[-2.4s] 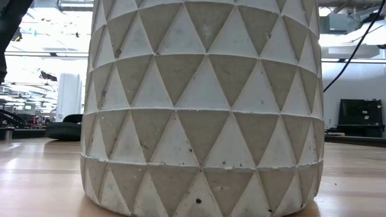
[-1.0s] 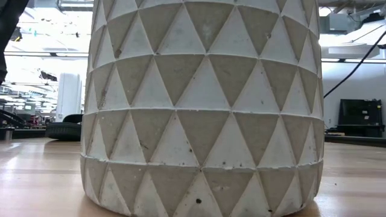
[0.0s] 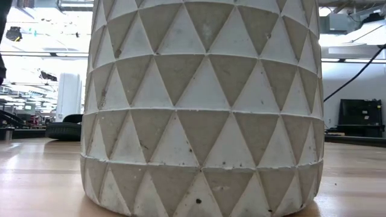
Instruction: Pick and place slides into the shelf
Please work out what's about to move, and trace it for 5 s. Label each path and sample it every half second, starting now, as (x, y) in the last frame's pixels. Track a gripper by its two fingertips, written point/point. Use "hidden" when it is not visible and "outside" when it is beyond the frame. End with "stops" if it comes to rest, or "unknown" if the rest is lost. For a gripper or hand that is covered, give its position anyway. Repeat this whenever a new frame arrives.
robot's left gripper: outside outside outside outside outside (187, 6)/(188, 2) (184, 19)/(185, 16) (187, 27)/(188, 24) (179, 29)/(180, 25) (187, 24)/(187, 20) (172, 40)/(172, 36)

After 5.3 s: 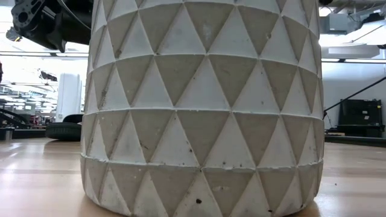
robot's left gripper: (172, 46)/(172, 42) (172, 54)/(172, 50) (171, 59)/(171, 55) (170, 65)/(171, 54) (169, 68)/(169, 55) (168, 68)/(169, 56) (170, 67)/(169, 57) (167, 70)/(166, 60) (166, 74)/(165, 63) (165, 79)/(167, 68) (165, 77)/(167, 65)

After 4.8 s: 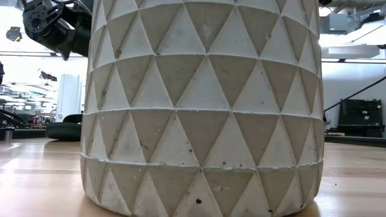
robot's left gripper: (165, 78)/(167, 66) (164, 80)/(167, 68) (164, 84)/(167, 72) (155, 78)/(159, 66) (146, 75)/(151, 63) (145, 65)/(151, 52) outside outside outside outside outside

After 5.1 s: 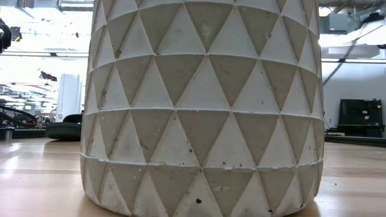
robot's right gripper: (212, 1)/(212, 1) outside (163, 39)/(163, 39) (155, 56)/(155, 56) (157, 59)/(157, 59) (161, 64)/(161, 64) (163, 67)/(163, 67) (167, 71)/(167, 71) (170, 74)/(170, 74) stops

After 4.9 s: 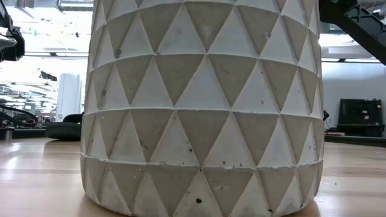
robot's right gripper: (172, 76)/(172, 76) (178, 70)/(178, 70) (179, 2)/(179, 2) outside outside (208, 22)/(208, 22) (222, 84)/(222, 84) (217, 105)/(217, 105) (219, 122)/(219, 122) (217, 122)/(219, 122) (214, 121)/(216, 119)

